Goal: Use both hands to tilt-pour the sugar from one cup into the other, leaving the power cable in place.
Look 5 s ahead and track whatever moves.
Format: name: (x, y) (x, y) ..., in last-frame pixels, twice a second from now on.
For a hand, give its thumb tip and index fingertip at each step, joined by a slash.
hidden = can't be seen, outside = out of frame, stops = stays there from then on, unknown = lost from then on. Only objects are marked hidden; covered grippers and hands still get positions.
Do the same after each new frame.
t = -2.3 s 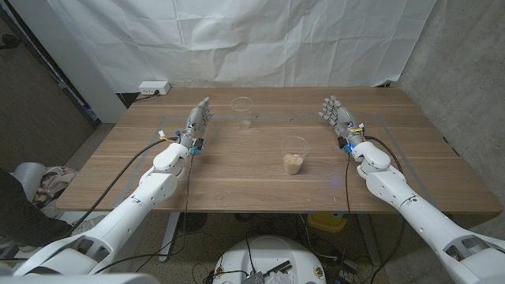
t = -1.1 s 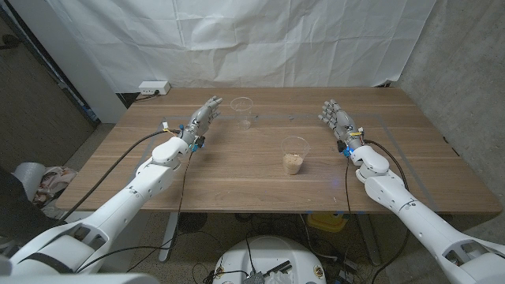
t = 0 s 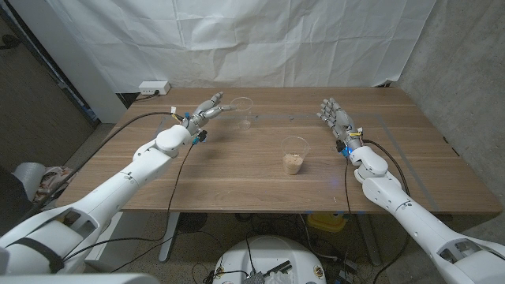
left robot hand: (235, 107)/(223, 92) (239, 109)/(226, 92) (242, 111)/(232, 97) (245, 113)/(235, 100) (248, 114)/(240, 101) (249, 114)/(245, 104) (247, 114)/(247, 104) (247, 113)/(248, 103) (249, 112)/(249, 103) stops
right robot hand: (317, 114)/(331, 98) (318, 114)/(333, 99) (320, 113)/(335, 97) (323, 113)/(338, 98) (324, 114)/(340, 98) (325, 114)/(341, 99) (325, 114)/(340, 98) (324, 117)/(336, 101) (322, 127)/(329, 112) (319, 135)/(324, 120) (314, 138)/(321, 124)

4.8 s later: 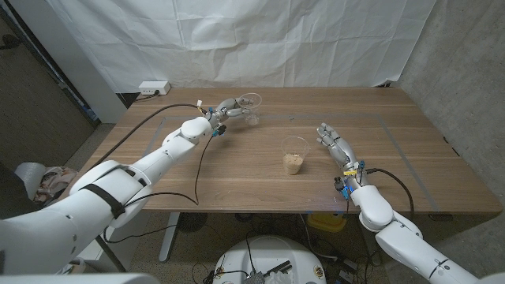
clear plastic cup: (251, 109) (252, 107) (254, 107) (259, 110) (262, 111) (263, 112) (262, 112) (259, 112) (256, 111) (238, 112) (223, 114)
clear plastic cup: (294, 155) (294, 155) (294, 155) (294, 155) (293, 155) (263, 153) (253, 154) stops
light brown sugar: (293, 163) (293, 163) (293, 163) (293, 163) (292, 164) (264, 163) (255, 161) stops
left robot hand: (250, 111)/(251, 101) (251, 110)/(252, 99) (252, 109)/(253, 99) (257, 113)/(259, 103) (260, 115)/(262, 103) (260, 116)/(264, 104) (259, 116)/(262, 104) (256, 116)/(259, 104) (252, 116)/(256, 103) (236, 118)/(239, 104) (223, 121)/(224, 109)
right robot hand: (317, 139)/(323, 123) (309, 136)/(319, 127) (297, 143)/(313, 128) (286, 149)/(306, 129) (277, 156)/(300, 132) (275, 161)/(302, 138) (275, 162)/(300, 140) (268, 165)/(293, 142) (257, 167)/(283, 143) (243, 170)/(269, 144) (240, 166)/(266, 141)

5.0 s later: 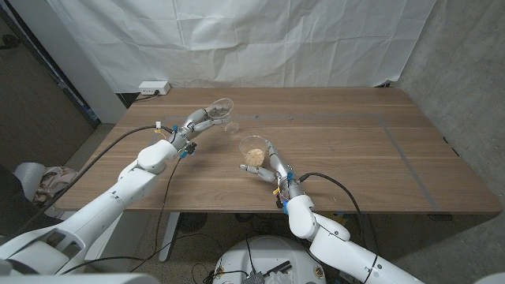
clear plastic cup: (223, 114) (217, 116) (216, 117) (224, 118) (237, 120) (247, 124) (249, 126) (252, 126) (253, 125) stops
clear plastic cup: (253, 154) (254, 154) (253, 154) (259, 151) (269, 144) (278, 136) (284, 131) (288, 127) (290, 123) (291, 120) (291, 117)
light brown sugar: (255, 160) (256, 160) (256, 162) (261, 160) (271, 152) (281, 144) (287, 137) (292, 131) (295, 127) (296, 123) (296, 120)
left robot hand: (223, 121)/(224, 109) (217, 123)/(219, 111) (217, 123)/(218, 112) (225, 123)/(227, 112) (237, 124)/(239, 114) (245, 125)/(248, 117) (248, 127)/(252, 117) (250, 127)/(253, 116) (251, 127)/(255, 115) stops
right robot hand: (240, 166)/(266, 141) (240, 161)/(260, 141) (240, 157)/(255, 144) (246, 152)/(260, 142) (256, 144)/(271, 135) (265, 137)/(281, 127) (271, 133)/(288, 121) (275, 129)/(291, 116) (277, 126)/(292, 112) (277, 124)/(293, 108) (277, 122)/(292, 105)

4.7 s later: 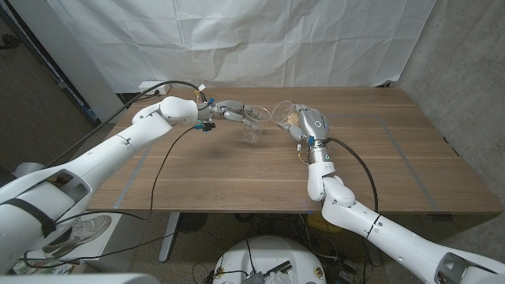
clear plastic cup: (256, 124) (256, 124) (258, 123) (261, 121) (262, 122) (262, 124) (262, 124) (260, 120) (262, 118) stops
clear plastic cup: (291, 118) (291, 116) (290, 114) (288, 112) (287, 110) (288, 109) (290, 108) (294, 106) stops
light brown sugar: (297, 121) (296, 119) (294, 117) (292, 115) (290, 113) (291, 112) (293, 112) (296, 110) stops
right robot hand: (278, 123)/(293, 106) (277, 121)/(291, 104) (277, 120)/(289, 102) (277, 119)/(287, 100) (276, 118)/(286, 98) (277, 117)/(287, 97) (278, 116)/(290, 97) (280, 113)/(293, 95) stops

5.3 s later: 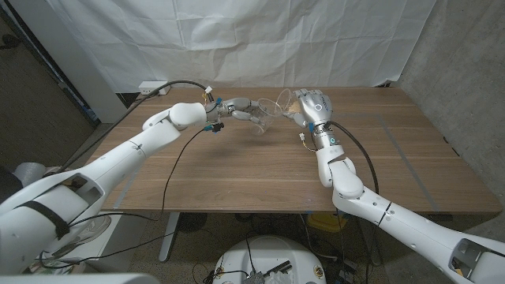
clear plastic cup: (297, 105) (295, 103) (292, 102) (289, 101) (288, 99) stops
light brown sugar: (299, 108) (297, 106) (294, 106) (290, 106) (287, 105) (285, 105) (285, 105) (285, 104) (283, 104) (281, 105) (275, 109)
right robot hand: (283, 114)/(294, 92) (282, 113)/(291, 92) (281, 113)/(287, 90) (279, 112)/(282, 89) (279, 111)/(279, 88) stops

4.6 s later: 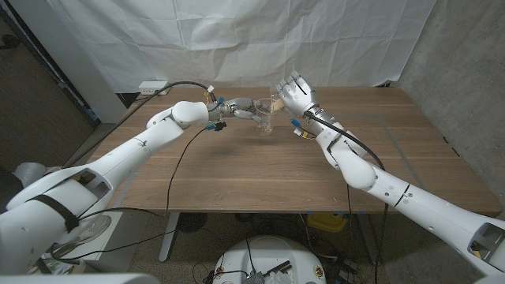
clear plastic cup: (289, 95) (287, 96) (284, 96) (282, 97) (281, 96) (280, 95) (282, 92) (288, 87) (294, 86) (298, 90) (300, 96)
light brown sugar: (280, 105) (274, 111) (268, 116) (263, 121) (262, 121) (261, 121) (261, 119) (261, 119) (260, 120) (258, 121) (255, 123)
right robot hand: (282, 108)/(277, 86) (282, 109)/(275, 88) (281, 110)/(272, 89) (280, 111)/(271, 91) (279, 110)/(270, 90) (279, 109)/(269, 90) (279, 106)/(271, 85) (281, 99)/(278, 77) (284, 94)/(290, 72) (286, 94)/(301, 74) (288, 97)/(304, 84)

